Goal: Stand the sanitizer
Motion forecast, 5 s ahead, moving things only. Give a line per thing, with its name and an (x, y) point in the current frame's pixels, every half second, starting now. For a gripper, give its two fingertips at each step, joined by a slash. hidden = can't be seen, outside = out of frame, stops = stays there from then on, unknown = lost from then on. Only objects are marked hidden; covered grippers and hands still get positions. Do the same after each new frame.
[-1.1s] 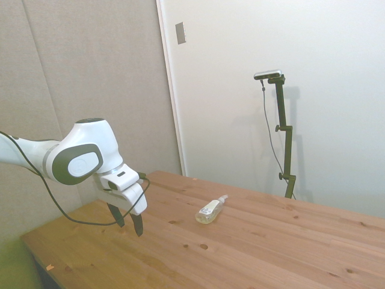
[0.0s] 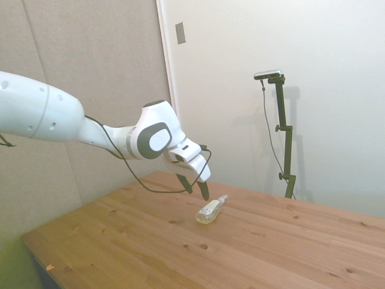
clear sanitizer pump bottle: (211, 211) (211, 211) (211, 211) (210, 211) (210, 211) (214, 202) (219, 190) (222, 184) (222, 185) stops
gripper: (208, 197)/(193, 191) (224, 193)/(210, 188) (226, 202)/(213, 196) (226, 205)/(214, 198) (227, 205)/(218, 201) (225, 204)/(222, 203) (228, 169)/(226, 167) (230, 167)/(228, 166) (226, 172)/(224, 170) stops

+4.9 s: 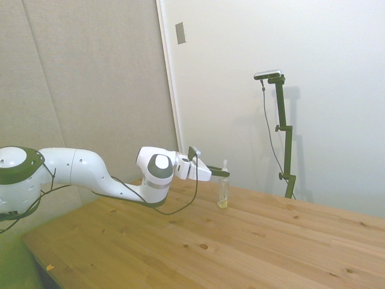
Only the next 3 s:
gripper: (226, 173)/(225, 172) (226, 174)/(223, 171) (222, 173)/(217, 168) (204, 177)/(195, 170) (179, 199)/(167, 192) (163, 202)/(149, 197) (157, 204)/(142, 199)

